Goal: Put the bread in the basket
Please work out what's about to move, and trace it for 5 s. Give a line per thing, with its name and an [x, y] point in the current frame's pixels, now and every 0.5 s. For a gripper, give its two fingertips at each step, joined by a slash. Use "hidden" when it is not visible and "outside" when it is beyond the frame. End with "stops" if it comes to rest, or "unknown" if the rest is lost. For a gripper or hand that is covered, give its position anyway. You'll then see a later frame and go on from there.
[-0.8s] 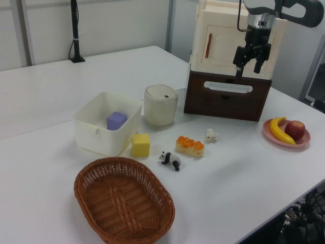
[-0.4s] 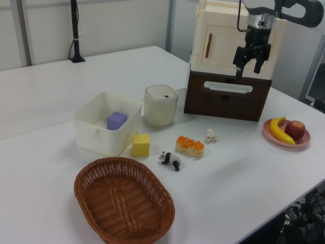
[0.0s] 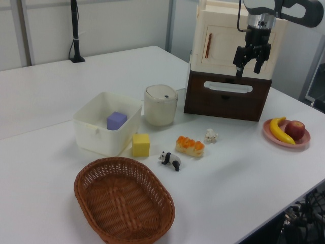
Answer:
gripper: [257, 72]/[240, 77] [257, 72]/[240, 77] [255, 73]/[239, 77] [255, 76]/[238, 79] [249, 82]/[233, 86] [230, 96]/[216, 101] [228, 94]/[213, 100] [227, 96]/[213, 101] [221, 95]/[211, 99] [216, 92]/[208, 96] [209, 109]/[198, 118]

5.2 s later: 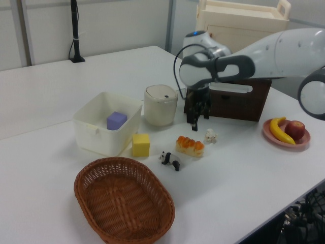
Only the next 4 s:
orange-topped bread: [190, 146] [190, 146] [191, 139] [178, 133] [142, 149] [117, 185] [109, 213] stops
gripper: [206, 119]/[196, 130] [197, 138]/[188, 150] [196, 142]/[192, 147] [184, 128]/[181, 131] [145, 146]/[140, 151] [127, 167]/[112, 184] [140, 147]/[121, 164] [197, 88]/[177, 95] [230, 81]/[210, 86]

